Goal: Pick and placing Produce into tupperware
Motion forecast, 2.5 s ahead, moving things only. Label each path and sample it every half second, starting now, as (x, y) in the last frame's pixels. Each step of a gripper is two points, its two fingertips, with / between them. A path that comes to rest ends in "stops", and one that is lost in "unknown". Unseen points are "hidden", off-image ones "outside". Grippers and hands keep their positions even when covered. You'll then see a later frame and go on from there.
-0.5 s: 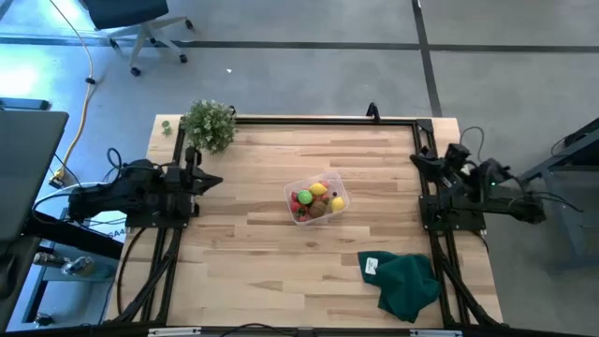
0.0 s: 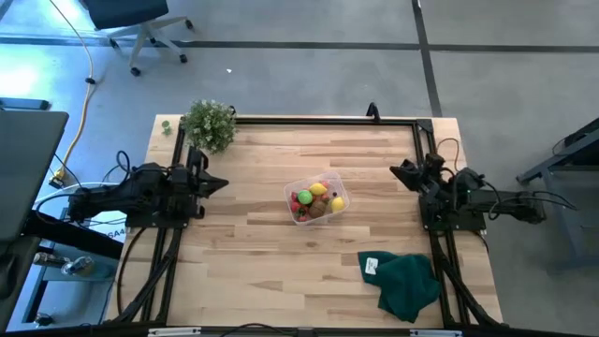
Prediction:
robot's right gripper: (391, 167)/(390, 167) (377, 179)/(377, 179) stops

